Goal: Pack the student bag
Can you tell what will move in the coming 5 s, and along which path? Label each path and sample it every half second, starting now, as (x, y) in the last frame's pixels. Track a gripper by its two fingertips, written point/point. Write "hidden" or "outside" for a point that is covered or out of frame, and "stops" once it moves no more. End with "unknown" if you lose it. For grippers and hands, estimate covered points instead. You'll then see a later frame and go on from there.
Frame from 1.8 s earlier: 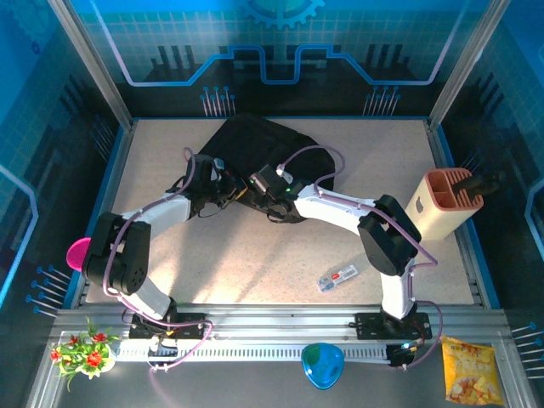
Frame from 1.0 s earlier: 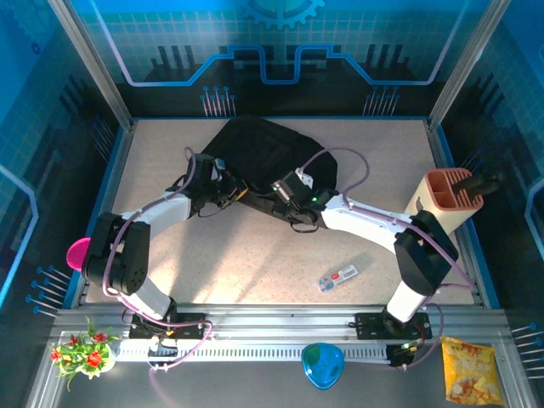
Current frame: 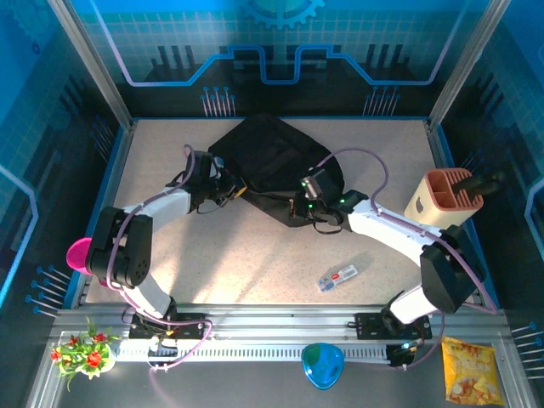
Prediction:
black backpack: (275, 168) (273, 166) (272, 164) (260, 162) (255, 161) (255, 161) (259, 160) (267, 158) (272, 157) (268, 159) (268, 160)
left gripper: (246, 188)/(244, 184) (244, 184)/(241, 180) (241, 179)/(239, 176) (221, 193)/(229, 178) (221, 208)/(230, 187) (235, 212)/(239, 198) (238, 206)/(241, 197) (234, 199)/(237, 191) (228, 195)/(234, 186) (219, 208)/(231, 190) (235, 207)/(239, 200)
right gripper: (291, 208)/(292, 201) (301, 210)/(302, 204) (311, 212)/(312, 206) (270, 206)/(269, 200) (247, 208)/(248, 199) (246, 214)/(247, 205) (254, 214)/(254, 207) (263, 210)/(263, 203) (266, 207)/(266, 200) (246, 212)/(246, 204) (258, 215)/(257, 207)

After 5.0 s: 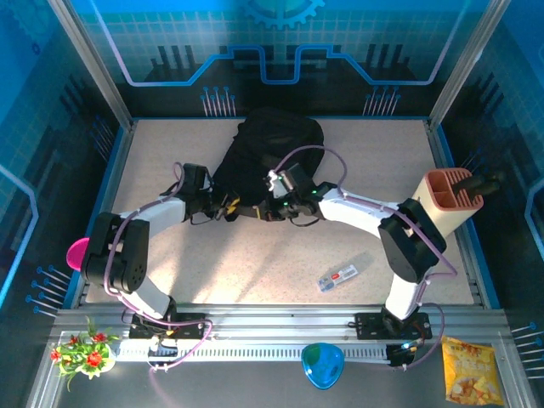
black backpack: (268, 160) (265, 166) (262, 173) (259, 178) (259, 178) (259, 178) (257, 178) (257, 179) (258, 184) (258, 190) (260, 196)
left gripper: (235, 207)/(239, 200) (235, 217)/(240, 209) (235, 228)/(242, 219) (237, 233)/(243, 222) (251, 216)/(249, 205) (274, 226)/(271, 214) (274, 241)/(273, 229) (279, 235)/(278, 223) (271, 233)/(270, 221) (260, 233)/(258, 223) (253, 198)/(251, 187)
right gripper: (258, 215)/(257, 207) (272, 205)/(272, 197) (287, 194)/(287, 187) (297, 188)/(298, 180) (289, 196)/(291, 186) (288, 198)/(289, 190) (290, 191)/(291, 182) (293, 185)/(295, 174) (293, 197)/(295, 186) (292, 214)/(293, 205) (294, 201)/(296, 190)

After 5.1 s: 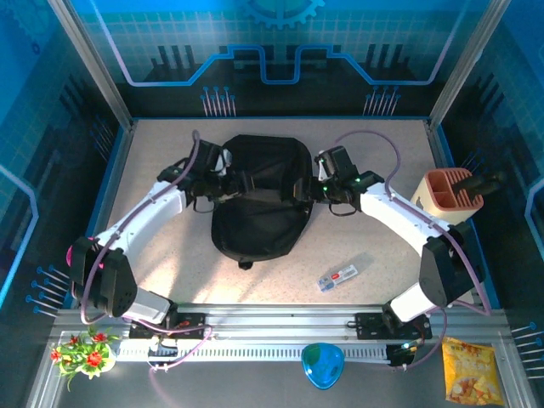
black backpack: (261, 197) (261, 197) (261, 197) (262, 198) (265, 198) (267, 199) (267, 199) (267, 199) (266, 201) (266, 205) (267, 210)
left gripper: (252, 191)/(249, 179) (249, 178)/(246, 170) (268, 174)/(266, 165) (278, 173)/(276, 164) (281, 174)/(279, 164) (285, 175)/(283, 166) (291, 180)/(289, 170) (294, 185)/(292, 175) (288, 191)/(287, 184) (285, 195)/(285, 188) (284, 198)/(284, 191)
right gripper: (295, 199)/(297, 187) (288, 186)/(290, 175) (295, 187)/(297, 177) (300, 188)/(302, 179) (302, 190)/(304, 182) (304, 192)/(306, 185) (303, 193)/(305, 186) (303, 194)/(305, 188) (305, 197)/(306, 191) (303, 194)/(304, 187) (300, 188)/(301, 181)

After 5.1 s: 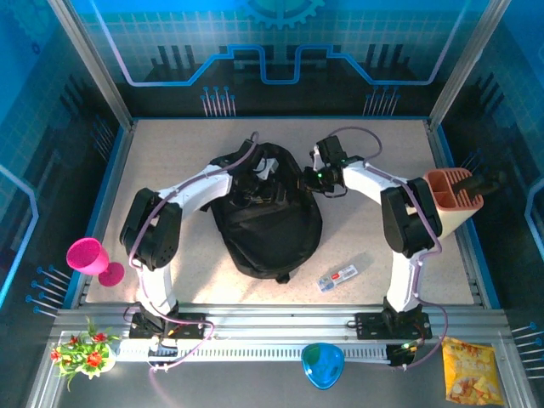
black backpack: (267, 211) (264, 209) (264, 206) (267, 202) (269, 199) (270, 198) stops
left gripper: (284, 199)/(284, 191) (261, 194)/(258, 188) (251, 190)/(247, 184) (261, 187)/(255, 178) (269, 185)/(262, 176) (274, 188)/(267, 179) (279, 190)/(273, 182) (281, 188)/(276, 181) (282, 185)/(278, 180) (282, 185)/(278, 180) (276, 194)/(273, 188)
right gripper: (299, 187)/(300, 180) (289, 204)/(289, 196) (280, 207)/(281, 198) (273, 190)/(275, 181) (272, 181)/(273, 173) (277, 184)/(278, 177) (282, 188)/(284, 181) (285, 189)/(286, 183) (287, 190)/(288, 184) (288, 190)/(290, 184) (289, 186)/(291, 179)

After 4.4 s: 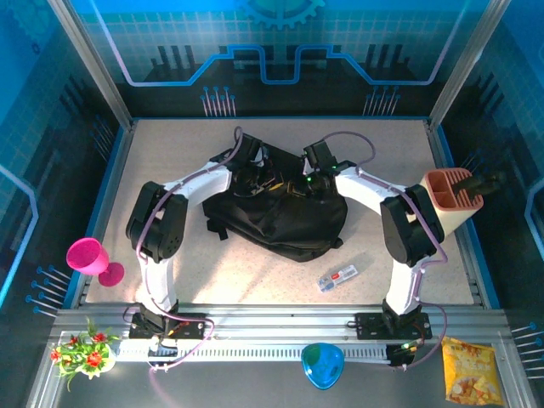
clear stationery case with red label: (344, 273) (344, 273) (344, 273) (344, 273) (344, 273) (344, 273) (345, 272) (346, 272) (348, 267) (351, 256) (355, 244)
left gripper: (283, 183)/(280, 178) (277, 192)/(274, 187) (271, 201)/(268, 195) (264, 210)/(262, 203) (261, 201)/(259, 191) (258, 192)/(256, 179) (258, 190)/(257, 176) stops
right gripper: (288, 191)/(290, 184) (289, 187)/(291, 180) (290, 183)/(292, 176) (291, 178)/(293, 172) (306, 191)/(309, 183) (321, 204)/(325, 193) (328, 225)/(338, 223) (333, 249)/(351, 257) (336, 260)/(361, 274) (335, 255)/(366, 267) (335, 249)/(370, 261)

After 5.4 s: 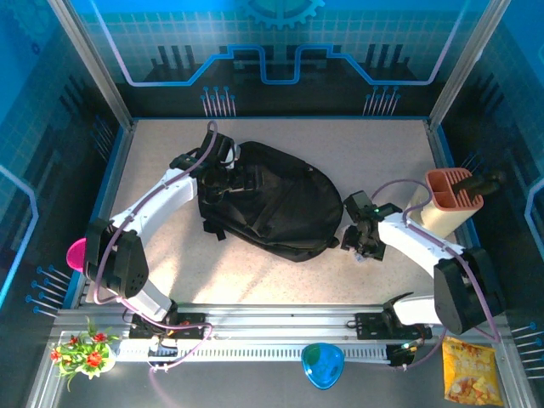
clear stationery case with red label: (361, 239) (362, 239) (363, 238) (362, 236) (342, 228) (311, 215) (279, 201) (292, 204) (293, 207) (295, 210) (296, 212)
left gripper: (260, 188)/(259, 173) (260, 188)/(259, 173) (260, 188)/(259, 173) (262, 188)/(261, 174) (260, 190)/(259, 177) (257, 193)/(254, 182) (253, 196)/(249, 186) (273, 211)/(271, 201) (275, 213)/(275, 204) (278, 216)/(279, 206) (280, 216)/(282, 206)
right gripper: (343, 248)/(377, 259) (337, 247)/(375, 258) (336, 248)/(377, 258) (347, 248)/(374, 254) (334, 240)/(350, 240) (305, 226)/(312, 218) (275, 212)/(275, 196) (288, 215)/(288, 199) (290, 217)/(290, 202) (291, 220)/(291, 204) (292, 221)/(292, 206)

